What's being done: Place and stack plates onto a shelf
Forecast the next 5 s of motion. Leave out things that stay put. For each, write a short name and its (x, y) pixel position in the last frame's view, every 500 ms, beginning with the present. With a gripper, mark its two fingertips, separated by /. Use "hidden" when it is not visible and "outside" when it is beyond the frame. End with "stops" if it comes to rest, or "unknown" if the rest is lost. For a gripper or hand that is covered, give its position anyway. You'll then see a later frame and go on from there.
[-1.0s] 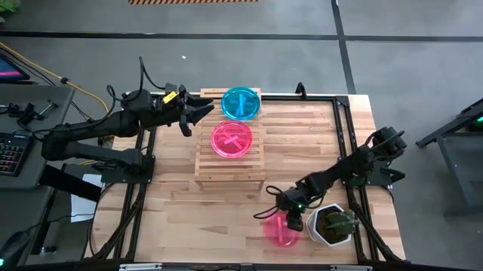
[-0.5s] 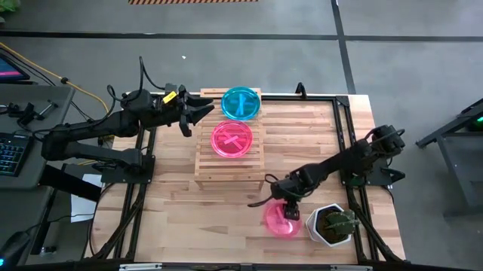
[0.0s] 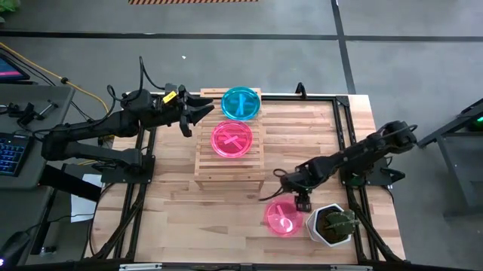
translucent pink plate: (284, 216) (284, 217) (283, 218) (283, 218) (285, 208) (275, 181) (244, 142) (231, 134) (232, 135) stops
robot's left gripper: (213, 100)/(214, 106) (213, 99)/(214, 105) (213, 99)/(214, 105) (212, 99)/(214, 104) (211, 96)/(213, 102) (209, 92)/(212, 97) (207, 86)/(209, 92) (207, 86)/(209, 92) (206, 86)/(209, 92) (206, 86)/(208, 91) (213, 108)/(214, 112)
robot's right gripper: (296, 202)/(295, 193) (294, 203)/(296, 198) (291, 210)/(293, 206) (291, 205)/(291, 205) (296, 193)/(296, 193) (288, 166)/(288, 166) (260, 129)/(260, 129) (247, 123)/(247, 123) (248, 122)/(248, 122) (248, 121)/(251, 119) (266, 115)/(270, 109)

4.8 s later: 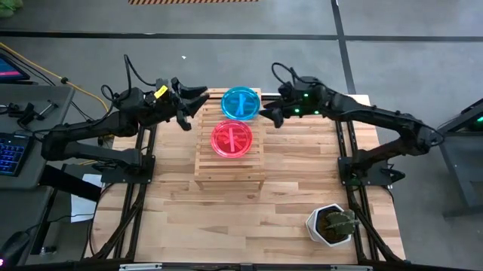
robot's left gripper: (207, 88)/(209, 94) (214, 136)/(214, 136) (191, 137)/(191, 137) (190, 145)/(190, 145) (192, 147)/(192, 147) (192, 147)/(192, 147) (193, 149)/(193, 149) (191, 153)/(191, 153) stops
robot's right gripper: (259, 113)/(263, 108) (273, 116)/(276, 109) (276, 118)/(278, 112) (281, 122)/(283, 116) (304, 142)/(303, 141) (309, 150)/(309, 150) (309, 155)/(309, 155) (303, 158)/(303, 158) stops

